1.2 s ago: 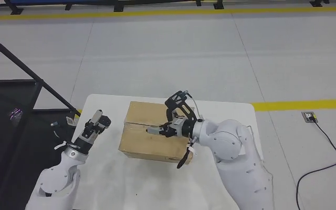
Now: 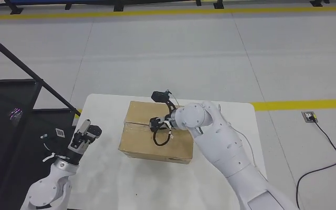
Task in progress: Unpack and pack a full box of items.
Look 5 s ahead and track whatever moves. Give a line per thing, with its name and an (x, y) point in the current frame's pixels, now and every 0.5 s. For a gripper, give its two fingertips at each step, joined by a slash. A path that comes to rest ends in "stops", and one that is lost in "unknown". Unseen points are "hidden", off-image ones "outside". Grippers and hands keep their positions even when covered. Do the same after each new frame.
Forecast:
taped cardboard box: (158, 132) (158, 132) (158, 132) (158, 132) (158, 132) (160, 133) (163, 133) (163, 133) (163, 133) (164, 133) (166, 133)
robot's left gripper: (97, 127)/(87, 120) (99, 127)/(89, 120) (100, 127)/(90, 120) (103, 128)/(95, 120) (112, 132)/(109, 124) (119, 133)/(116, 126) (123, 134)/(121, 128) (124, 134)/(121, 127) (124, 134)/(120, 128) (109, 131)/(101, 124) (107, 131)/(98, 124)
robot's right gripper: (149, 126)/(149, 126) (158, 129)/(158, 129) (169, 127)/(169, 127) (183, 126)/(184, 126) (185, 125)/(185, 125) (178, 122)/(178, 122) (166, 123)/(166, 123) (149, 127)/(149, 127) (136, 130)/(136, 130) (141, 129)/(142, 129) (159, 126)/(160, 126)

